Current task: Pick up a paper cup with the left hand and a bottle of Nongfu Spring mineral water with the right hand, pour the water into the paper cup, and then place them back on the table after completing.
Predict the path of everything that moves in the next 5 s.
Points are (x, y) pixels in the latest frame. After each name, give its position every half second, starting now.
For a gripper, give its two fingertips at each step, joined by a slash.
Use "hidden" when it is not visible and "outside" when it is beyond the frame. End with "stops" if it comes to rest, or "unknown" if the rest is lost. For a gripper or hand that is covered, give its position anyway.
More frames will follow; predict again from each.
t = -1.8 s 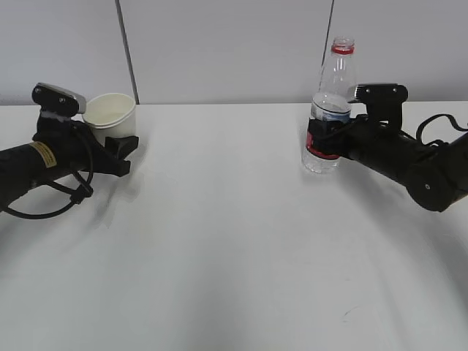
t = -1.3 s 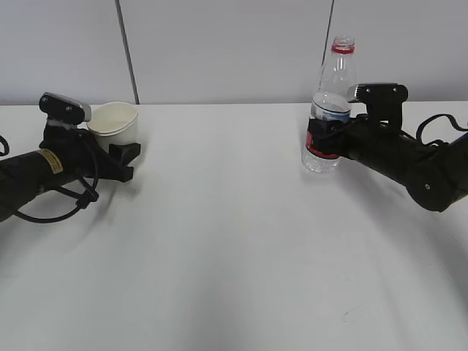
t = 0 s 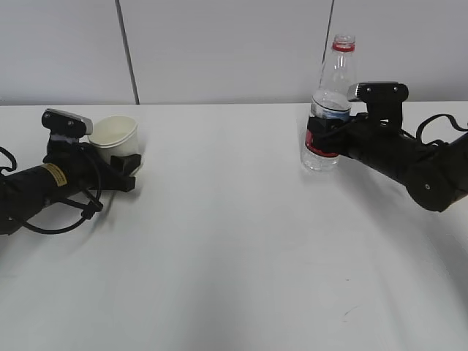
robot's left gripper: (120, 153)/(138, 159) (117, 152)/(140, 159) (112, 145)/(139, 153) (110, 136)/(138, 144) (110, 136)/(138, 144) (110, 136)/(137, 144) (110, 136)/(137, 144) (110, 136)/(137, 144) (107, 134)/(135, 141) (107, 139)/(136, 146) (103, 138)/(132, 146)

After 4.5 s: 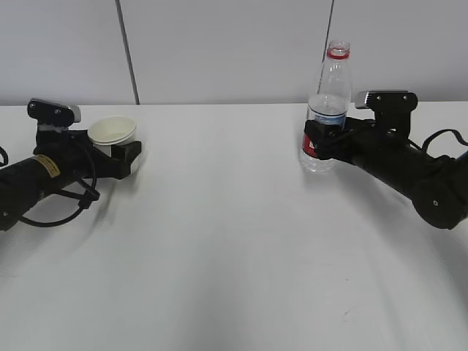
robot's left gripper: (108, 138)/(136, 145) (103, 137)/(132, 145) (96, 141)/(126, 149) (97, 145)/(126, 152) (91, 128)/(121, 137) (68, 75)/(103, 86) (38, 39)/(78, 45) (16, 5)/(60, 3) outside/(34, 59) outside/(16, 104) outside
robot's right gripper: (309, 129)/(340, 125) (310, 129)/(340, 126) (312, 136)/(341, 134) (325, 142)/(355, 141) (341, 116)/(375, 115) (357, 85)/(395, 84) (372, 42)/(414, 38) outside (439, 9)/outside (433, 32)/outside outside

